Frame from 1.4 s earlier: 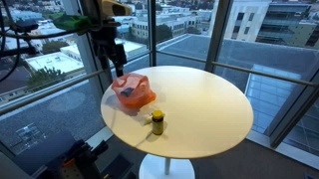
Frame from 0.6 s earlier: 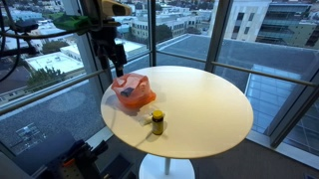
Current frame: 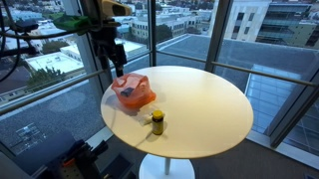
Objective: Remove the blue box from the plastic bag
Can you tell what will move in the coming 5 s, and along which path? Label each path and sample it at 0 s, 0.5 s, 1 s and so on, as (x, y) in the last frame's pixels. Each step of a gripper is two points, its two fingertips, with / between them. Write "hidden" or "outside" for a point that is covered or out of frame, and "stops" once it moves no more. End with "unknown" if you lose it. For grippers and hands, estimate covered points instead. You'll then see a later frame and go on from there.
gripper: (120, 77)/(106, 70) (127, 74)/(114, 68) (132, 71)/(119, 66) (130, 74)/(118, 70) (132, 80)/(121, 75) (133, 81)/(121, 76) (134, 85)/(123, 81) (136, 93)/(125, 88) (135, 93)/(124, 89) (136, 92)/(124, 88) (137, 92)/(126, 88)

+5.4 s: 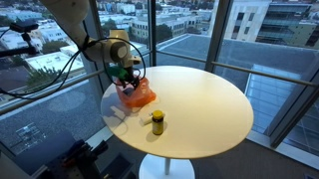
blue box: (131, 91) (131, 92) (131, 92) (130, 89) (130, 86) (133, 83) (139, 80) (145, 76) (150, 81) (154, 93) (154, 101)
gripper: (136, 92)/(125, 88) (135, 93)/(125, 90) (133, 93)/(126, 91) (135, 90)/(128, 87) (135, 86)/(128, 84) (133, 81)/(125, 80) (137, 72)/(128, 71) (147, 72)/(139, 70) (155, 81)/(147, 78) (158, 95)/(151, 91) (158, 103)/(151, 98)

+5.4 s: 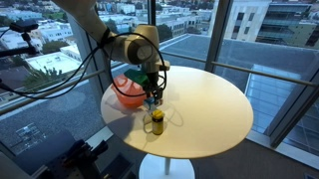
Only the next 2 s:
blue box: (153, 103) (149, 105) stops
gripper: (156, 104)/(149, 100) (153, 106)/(146, 101) (154, 104)/(144, 97) (153, 96)/(142, 89) (150, 87)/(139, 81)

